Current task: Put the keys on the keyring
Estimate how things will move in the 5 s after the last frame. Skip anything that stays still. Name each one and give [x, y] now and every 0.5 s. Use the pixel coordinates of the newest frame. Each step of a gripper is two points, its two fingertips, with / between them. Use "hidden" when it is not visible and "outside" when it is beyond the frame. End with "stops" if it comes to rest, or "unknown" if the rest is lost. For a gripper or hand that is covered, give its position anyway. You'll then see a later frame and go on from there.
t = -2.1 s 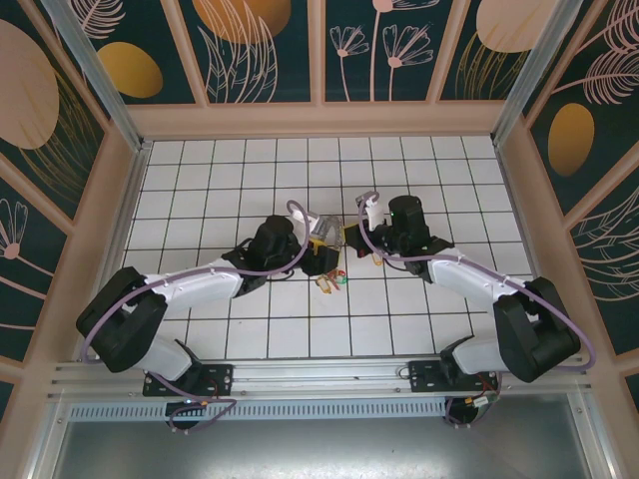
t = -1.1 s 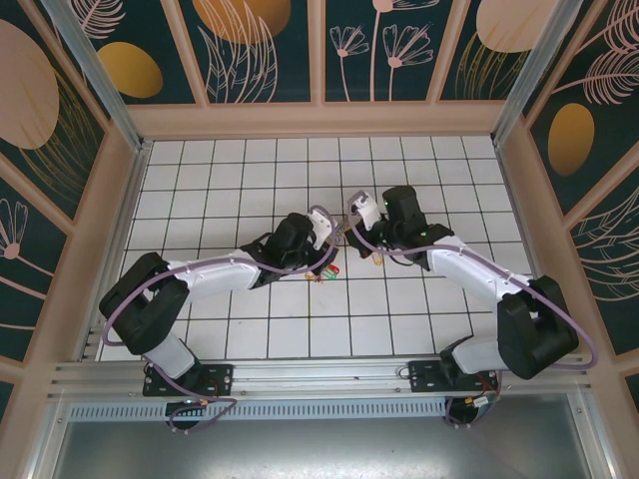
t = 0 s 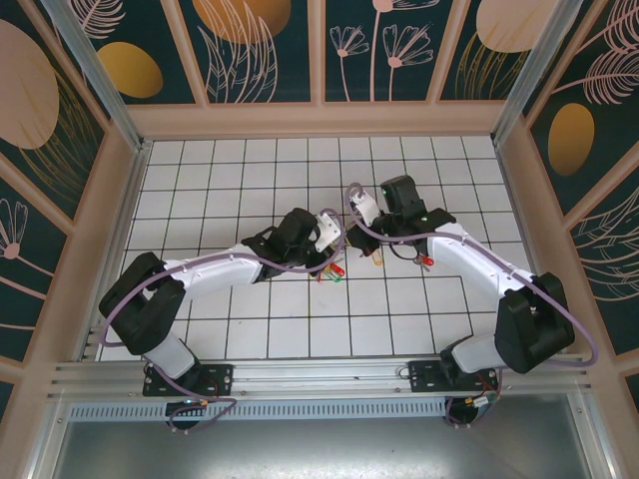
large metal keyring with tagged keys: [333, 249] [333, 249] [336, 245] [338, 241] [339, 245] [337, 254] [336, 262] [335, 264] [334, 266] [329, 267] [314, 263]
robot's left gripper: [332, 248]/[333, 250] [329, 250]/[331, 253] [329, 249]/[330, 251] [331, 246]/[332, 248] [303, 221]/[322, 241] [275, 206]/[298, 218] [295, 217]/[312, 230] [308, 221]/[322, 242] [315, 241]/[321, 258] [323, 237]/[328, 255] [305, 224]/[314, 239]
robot's right gripper: [346, 236]/[346, 235] [348, 239]/[348, 239] [344, 234]/[344, 234] [348, 231]/[348, 231] [341, 233]/[341, 233] [347, 243]/[347, 243] [341, 247]/[341, 246] stops

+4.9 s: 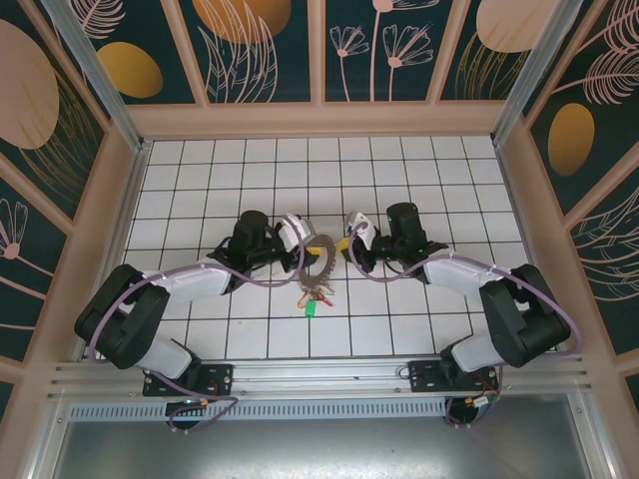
large metal keyring with tagged keys: [318, 264] [301, 258] [297, 263] [290, 263] [297, 258] [321, 256] [319, 262] [317, 259] [318, 256] [320, 251] [323, 244]
robot's left gripper: [313, 233]/[321, 249] [308, 221]/[315, 230] [292, 230]/[300, 234] [295, 239]/[301, 243] [294, 224]/[302, 230] [305, 218]/[310, 233] [313, 224]/[314, 240] [315, 227]/[316, 242] [318, 234]/[318, 240] stops
robot's right gripper: [337, 248]/[338, 248] [330, 249]/[330, 249] [325, 272]/[325, 272] [316, 265]/[316, 265] [315, 250]/[315, 250] [322, 237]/[322, 237] [324, 243]/[324, 243] [323, 242]/[323, 241] [322, 241]/[322, 241] [323, 240]/[323, 240] [336, 238]/[340, 229]

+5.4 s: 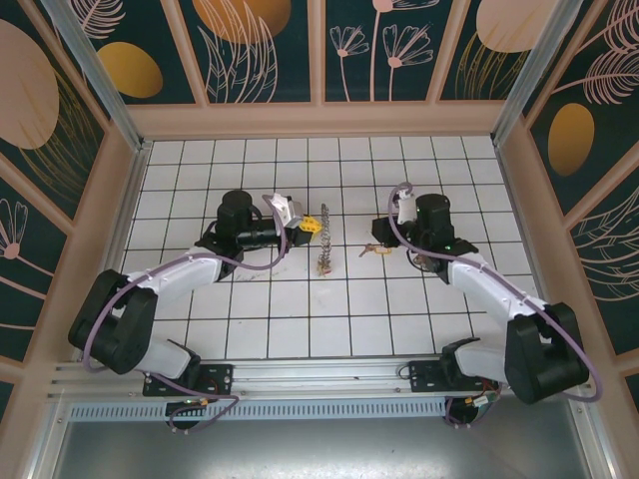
large metal keyring with tagged keys: [324, 239] [321, 249] stops
key with yellow tag: [376, 250] [376, 250] [376, 250] [377, 251] [370, 237] [360, 237] [352, 238] [342, 238] [332, 234] [327, 231] [340, 227]
robot's right gripper: [372, 223]/[378, 222] [371, 244]/[379, 245] [370, 242]/[377, 241] [374, 245]/[377, 244] [375, 241]/[375, 241] [359, 227]/[359, 227] [348, 230]/[348, 230] [335, 231]/[336, 231] [322, 226]/[322, 226] [320, 223]/[320, 223] [338, 220]/[338, 219]

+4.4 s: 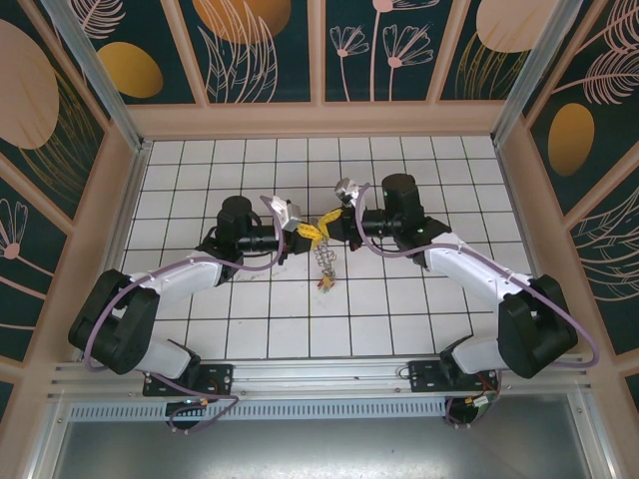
large metal keyring with tagged keys: [324, 253] [322, 249] [322, 249] [322, 249] [318, 249] [323, 240] [326, 246] [326, 244] stops
key with yellow tag: [324, 232] [338, 227] [337, 230] [335, 232] [335, 229] [334, 230] [332, 231] [329, 227] [329, 224] [329, 222] [331, 218]
robot's left gripper: [321, 236]/[322, 237] [319, 232]/[319, 233] [320, 233]/[320, 234] [319, 233]/[320, 233] [315, 232]/[315, 232] [320, 227]/[320, 227] [323, 228]/[324, 228] [325, 226]/[325, 226] stops
robot's right gripper: [319, 225]/[320, 224] [339, 216]/[339, 216] [336, 226]/[336, 226] [330, 226]/[330, 226] [333, 223]/[333, 223] [330, 226]/[331, 225] [327, 226]/[327, 226] [325, 219]/[325, 219] [325, 216]/[325, 215] [326, 213]/[326, 213] [330, 211]/[330, 211]

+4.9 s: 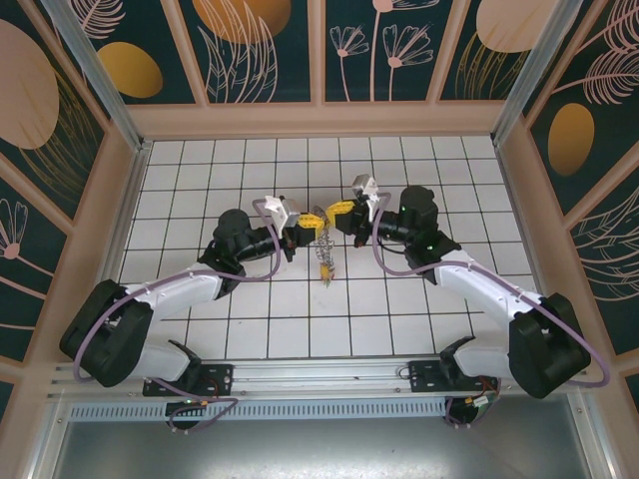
large metal keyring with tagged keys: [323, 242] [323, 239] [320, 239] [315, 243] [310, 246] [307, 247] [308, 247] [311, 246] [316, 247] [324, 250] [326, 249]
key with yellow tag: [330, 219] [331, 217] [329, 220] [326, 225] [322, 230] [321, 233] [321, 231] [322, 233] [325, 236] [329, 237] [330, 235]
robot's right gripper: [329, 211]/[329, 211] [331, 207]/[331, 207] [330, 211]/[330, 211] [329, 215]/[329, 215] [327, 222]/[327, 222] [325, 223]/[325, 223] [325, 223]/[327, 223] [325, 224]/[327, 225] [336, 220]/[341, 215] [330, 232]/[332, 224] [329, 230]/[331, 222]

